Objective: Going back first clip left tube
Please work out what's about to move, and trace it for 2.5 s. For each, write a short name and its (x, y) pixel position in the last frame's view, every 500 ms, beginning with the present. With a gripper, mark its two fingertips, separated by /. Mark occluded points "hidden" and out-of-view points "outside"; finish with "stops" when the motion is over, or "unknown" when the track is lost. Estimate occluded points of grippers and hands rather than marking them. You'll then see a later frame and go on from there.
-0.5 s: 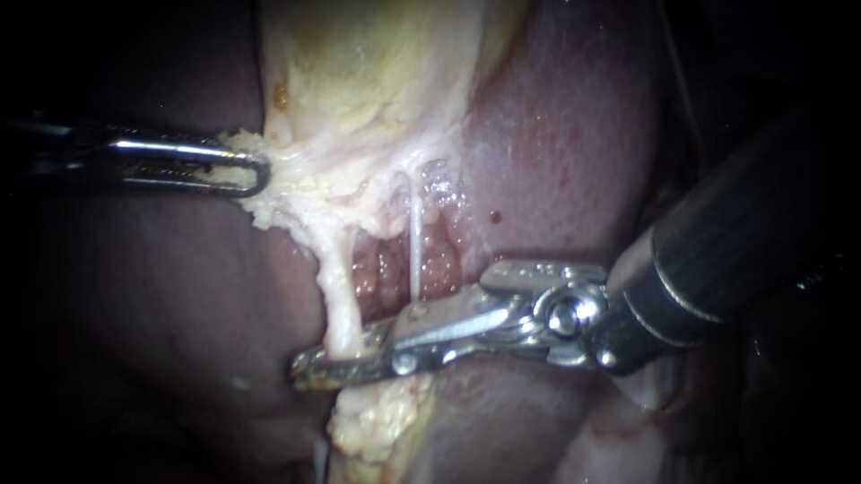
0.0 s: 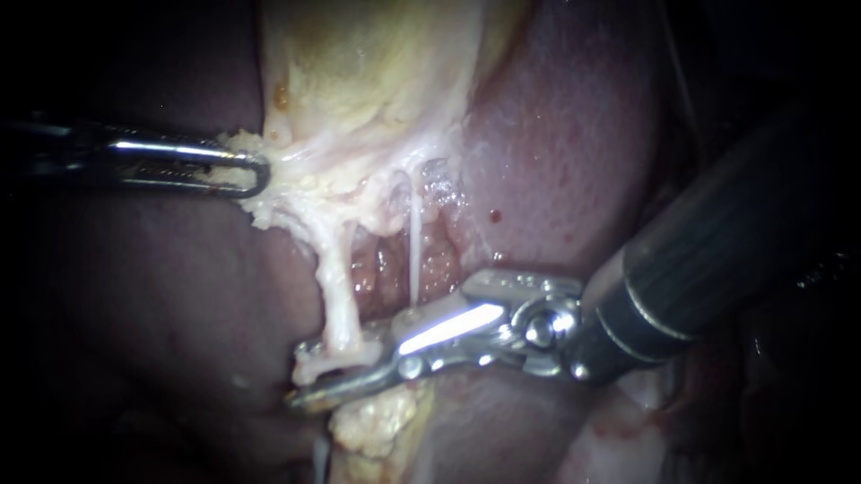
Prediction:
white surgical clip: (336, 359) (344, 339) (348, 330) stops
right gripper: (297, 352)/(288, 402) (305, 325)/(299, 386) (324, 300)/(315, 363) (378, 294)/(376, 369) (447, 261)/(447, 340) (502, 234)/(504, 316)

